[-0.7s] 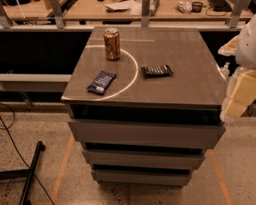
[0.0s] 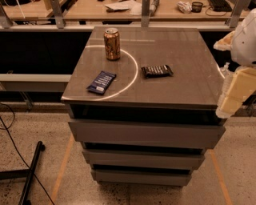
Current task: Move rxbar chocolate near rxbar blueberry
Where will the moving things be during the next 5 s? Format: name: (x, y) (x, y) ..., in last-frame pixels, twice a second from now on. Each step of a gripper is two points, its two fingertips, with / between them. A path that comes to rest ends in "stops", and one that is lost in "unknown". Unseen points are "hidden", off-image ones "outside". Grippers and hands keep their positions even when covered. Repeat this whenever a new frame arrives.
black rxbar chocolate bar: (157, 71) (157, 71) (157, 71) (157, 71) (157, 71) (157, 71) (157, 71) (157, 72) (158, 74) (158, 77) (158, 77)
robot gripper: (222, 116)/(215, 46) (204, 97)/(197, 35) (186, 79)/(179, 24) (173, 69)/(166, 21) (168, 75)/(162, 32) (162, 81)/(158, 44) (161, 86)/(157, 55) (161, 89)/(157, 63) (160, 86)/(157, 66) (159, 80)/(157, 71) (159, 80)/(157, 70)

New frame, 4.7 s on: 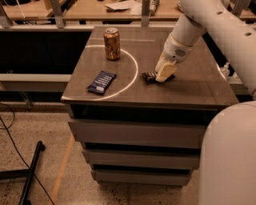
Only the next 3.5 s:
black rxbar chocolate bar: (158, 77) (158, 77) (157, 76) (153, 73) (143, 66) (126, 69) (119, 70) (119, 70)
robot gripper: (159, 80)/(157, 71) (159, 80)/(157, 70) (158, 79)/(156, 70) (155, 77)/(153, 67) (146, 70)/(143, 60) (131, 63)/(129, 58) (125, 63)/(123, 56) (125, 66)/(122, 54)

